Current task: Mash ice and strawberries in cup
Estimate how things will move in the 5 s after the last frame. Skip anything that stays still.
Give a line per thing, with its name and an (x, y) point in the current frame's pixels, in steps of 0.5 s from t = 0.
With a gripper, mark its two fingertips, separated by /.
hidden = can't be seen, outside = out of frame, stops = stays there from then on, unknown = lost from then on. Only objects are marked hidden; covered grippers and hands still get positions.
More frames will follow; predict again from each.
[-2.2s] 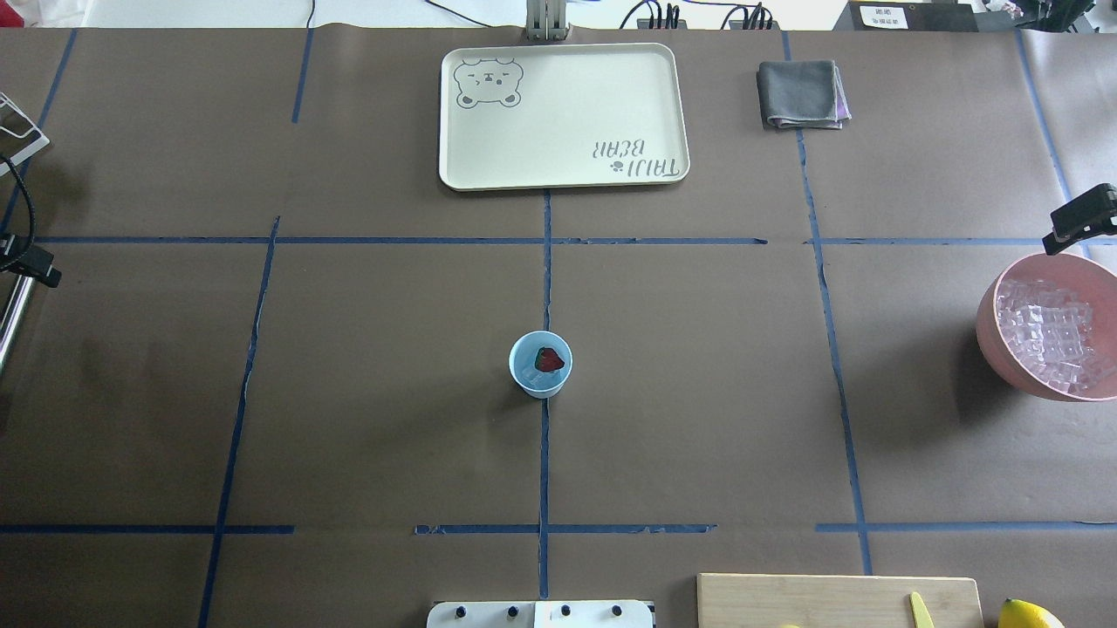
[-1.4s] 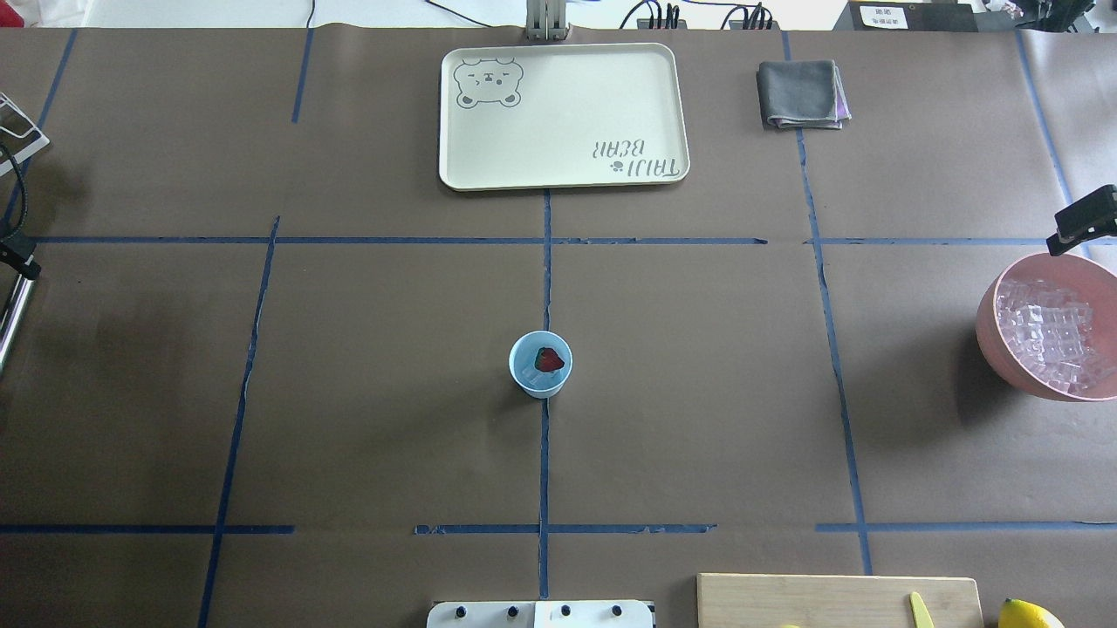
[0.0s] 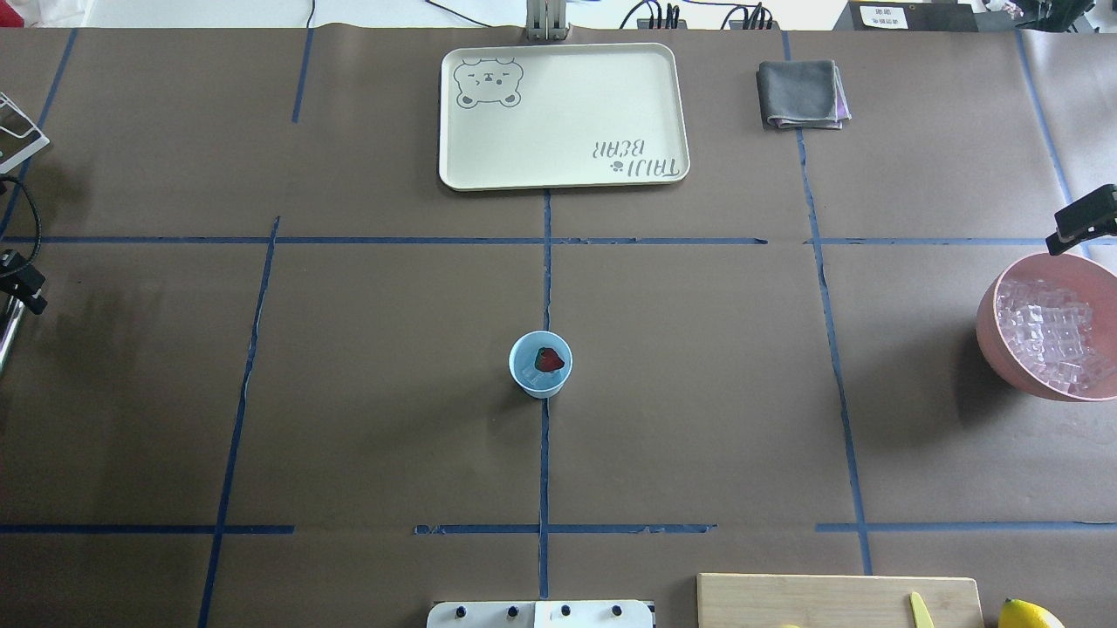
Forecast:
steel muddler with black tip: (7, 338) (7, 338) (18, 332) (70, 312) (172, 289) (340, 261) (480, 234) (540, 250) (549, 283) (556, 314) (553, 325)
robot's left gripper: outside/(51, 317) (11, 322)/(51, 321) (28, 320)/(46, 319) (64, 274)/(81, 276) (194, 256)/(211, 262) (368, 222)/(383, 234) (511, 204)/(529, 218) (544, 218)/(562, 235) (545, 255)/(562, 273) (555, 290)/(571, 309) (553, 299)/(568, 317)

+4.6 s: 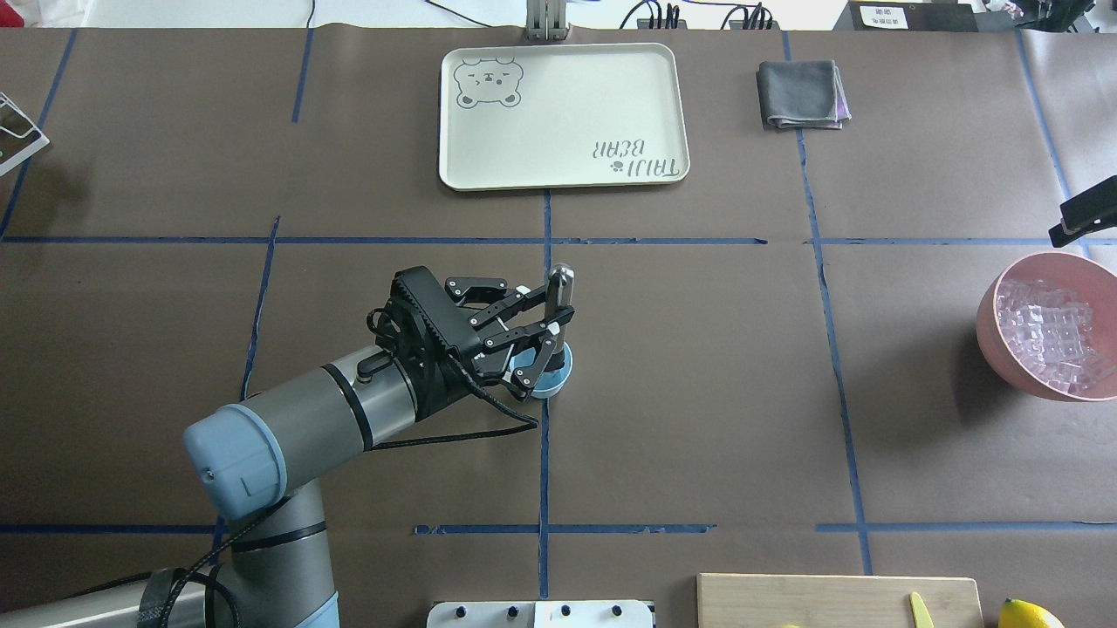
steel muddler with black tip: (557, 319) (552, 325) (543, 328) (541, 329) (548, 327) (548, 298) (497, 243) (382, 205) (236, 229) (76, 289) (15, 337)
robot's left gripper: (555, 292)/(571, 311) (552, 300)/(568, 318) (546, 305)/(561, 323) (543, 306)/(559, 324) (552, 302)/(567, 321) (557, 280)/(574, 300) (505, 194)/(525, 212) (382, 176)/(402, 189) (191, 209)/(210, 217) (46, 279)/(68, 281) (10, 322)/(32, 322)

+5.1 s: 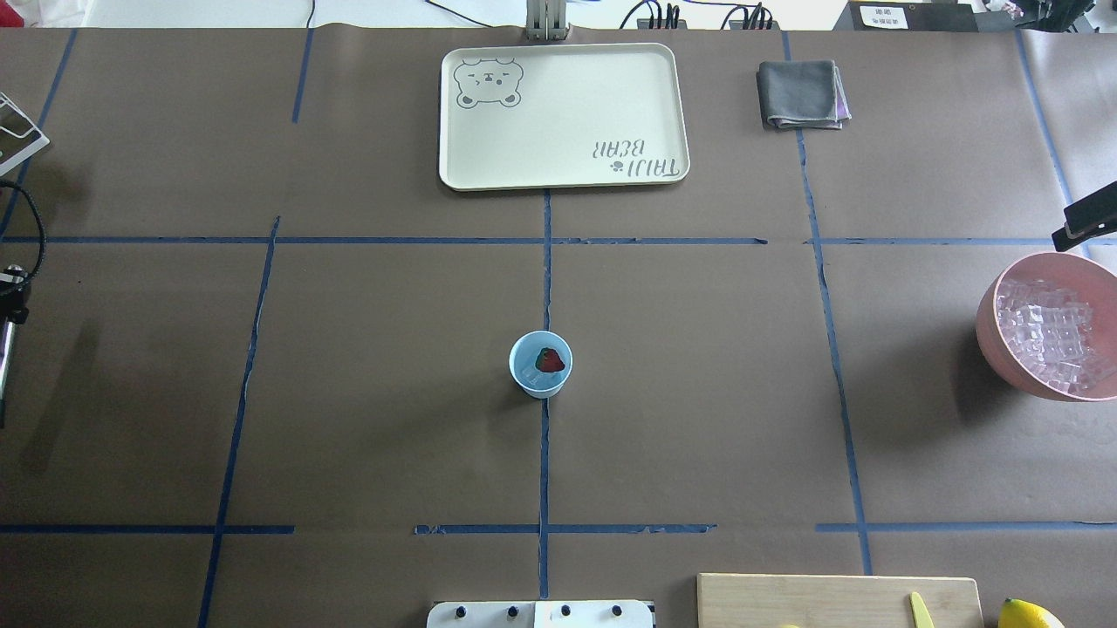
robot's left gripper: (9, 324)/(32, 325) (8, 331)/(30, 332) (6, 335)/(28, 336) outside/(37, 333) outside/(46, 309) outside outside outside stops
robot's right gripper: (1057, 245)/outside (1058, 245)/outside (1058, 244)/outside (1058, 244)/outside (1061, 246)/outside (1103, 263)/outside outside outside outside stops

